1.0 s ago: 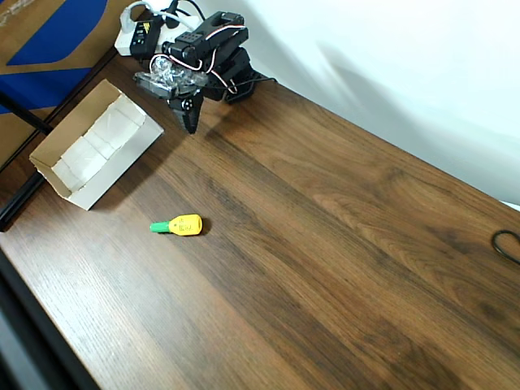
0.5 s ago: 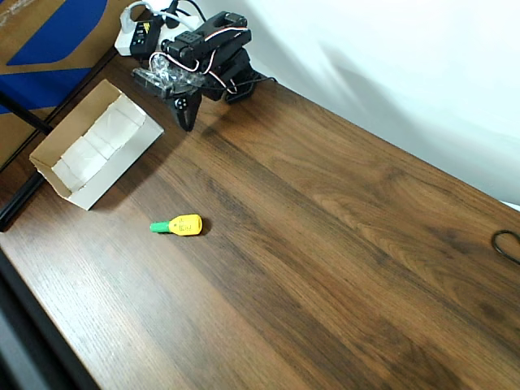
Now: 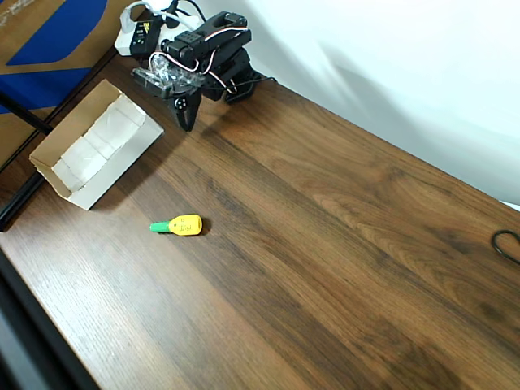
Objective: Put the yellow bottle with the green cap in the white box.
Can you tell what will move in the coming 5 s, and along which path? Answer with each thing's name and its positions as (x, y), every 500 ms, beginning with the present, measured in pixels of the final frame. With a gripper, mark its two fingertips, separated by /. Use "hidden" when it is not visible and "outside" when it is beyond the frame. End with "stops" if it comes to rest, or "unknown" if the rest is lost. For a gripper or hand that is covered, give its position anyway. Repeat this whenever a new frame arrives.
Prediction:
yellow bottle with green cap: (180, 225) (180, 225) (180, 225) (180, 225) (180, 225) (180, 225) (180, 225) (180, 225) (180, 223) (180, 219) (187, 208)
gripper: (157, 139)/(157, 139) (145, 127)/(145, 128) (136, 130)/(137, 130) (126, 157)/(129, 159) (125, 201)/(129, 203) (127, 228)/(132, 231) (151, 237)/(171, 239) (162, 236)/(184, 238) (156, 243)/(178, 245) (156, 246)/(179, 249) (159, 246)/(170, 248)

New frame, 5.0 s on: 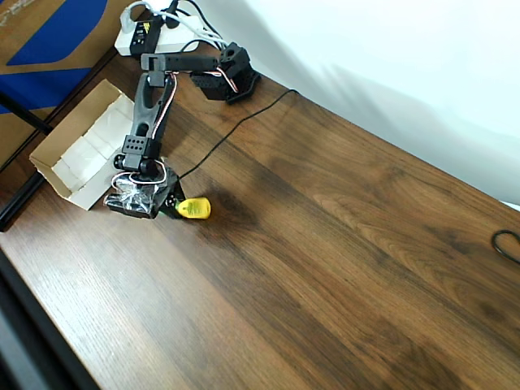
yellow bottle with green cap: (187, 208) (186, 204) (146, 184) (120, 161) (103, 138) (86, 114) (89, 124) (99, 140) stops
gripper: (159, 246)/(170, 248) (156, 244)/(162, 244) (99, 212)/(103, 214) (54, 155)/(55, 159) (47, 113)/(46, 117) (43, 102)/(43, 107) (43, 110)/(42, 122) (49, 115)/(49, 117) (63, 113)/(63, 113) (97, 108)/(97, 108) (114, 113)/(114, 113)

